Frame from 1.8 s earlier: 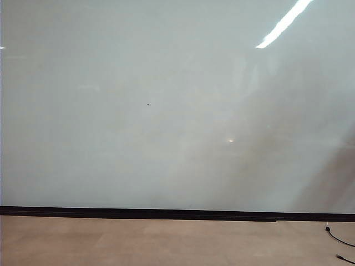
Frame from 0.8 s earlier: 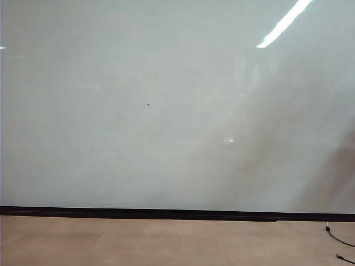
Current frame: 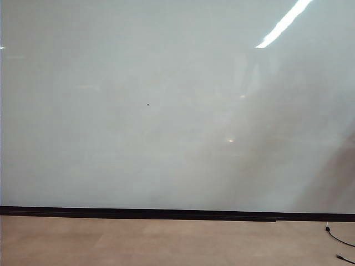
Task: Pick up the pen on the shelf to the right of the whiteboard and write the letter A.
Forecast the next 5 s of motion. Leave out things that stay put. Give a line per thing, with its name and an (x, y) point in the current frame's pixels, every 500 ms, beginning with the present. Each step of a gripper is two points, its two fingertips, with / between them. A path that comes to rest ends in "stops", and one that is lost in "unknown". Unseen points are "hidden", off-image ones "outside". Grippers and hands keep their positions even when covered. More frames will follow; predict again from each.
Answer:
black and white marker pen: hidden hidden hidden hidden hidden hidden hidden hidden hidden (294, 67) (234, 73)
robot's right gripper: outside outside outside outside outside outside outside outside outside (300, 63)/(303, 62) (247, 62)/(250, 61)

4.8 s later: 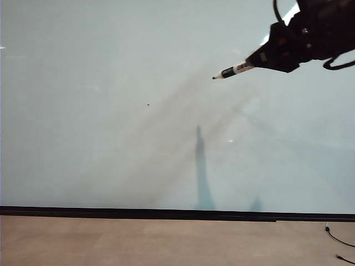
black and white marker pen: (239, 69) (226, 82) (213, 94) (211, 97) (212, 94) (213, 91) (219, 68) (223, 47) (219, 33) (235, 40) (225, 50)
robot's right gripper: (252, 57)/(255, 56) (230, 73)/(232, 72) (215, 88)/(218, 87) (217, 87)/(219, 86) (221, 87)/(224, 86) (222, 81)/(225, 79) (230, 58)/(232, 57) (237, 36)/(239, 34) (228, 17)/(231, 16) (243, 32)/(246, 34) (231, 43)/(234, 44)

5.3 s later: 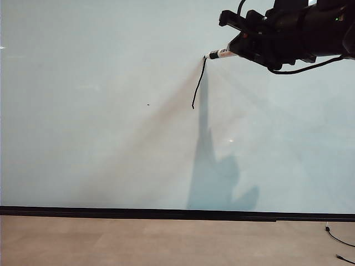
black and white marker pen: (224, 53) (224, 55) (225, 57) (230, 66) (236, 75) (241, 84) (245, 90) (248, 97) (250, 96) (237, 87) (224, 77)
robot's right gripper: (232, 47)/(235, 48) (234, 49)/(237, 51) (237, 53)/(240, 54) (241, 62)/(244, 63) (246, 71)/(249, 72) (251, 79)/(255, 80) (253, 85)/(256, 86) (256, 90)/(259, 91) (260, 91)/(263, 92) (256, 74)/(260, 75) (229, 63)/(233, 64)

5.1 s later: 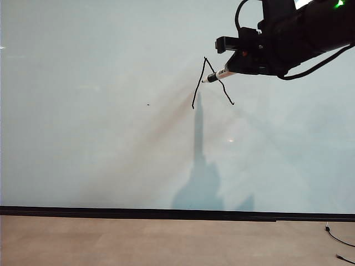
black and white marker pen: (221, 74) (218, 79) (217, 78) (214, 78) (219, 75) (229, 71) (243, 64) (266, 60) (303, 77) (327, 94) (350, 102)
robot's right gripper: (229, 65)/(232, 66) (225, 70)/(229, 70) (224, 69)/(227, 70) (223, 70)/(227, 70) (229, 65)/(233, 66) (238, 60)/(242, 60) (244, 59)/(247, 59) (281, 41)/(285, 42) (326, 59)/(331, 59) (350, 78)/(354, 78) outside

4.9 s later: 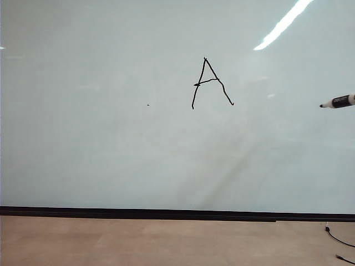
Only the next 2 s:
black and white marker pen: (349, 100) (354, 111) hidden hidden hidden

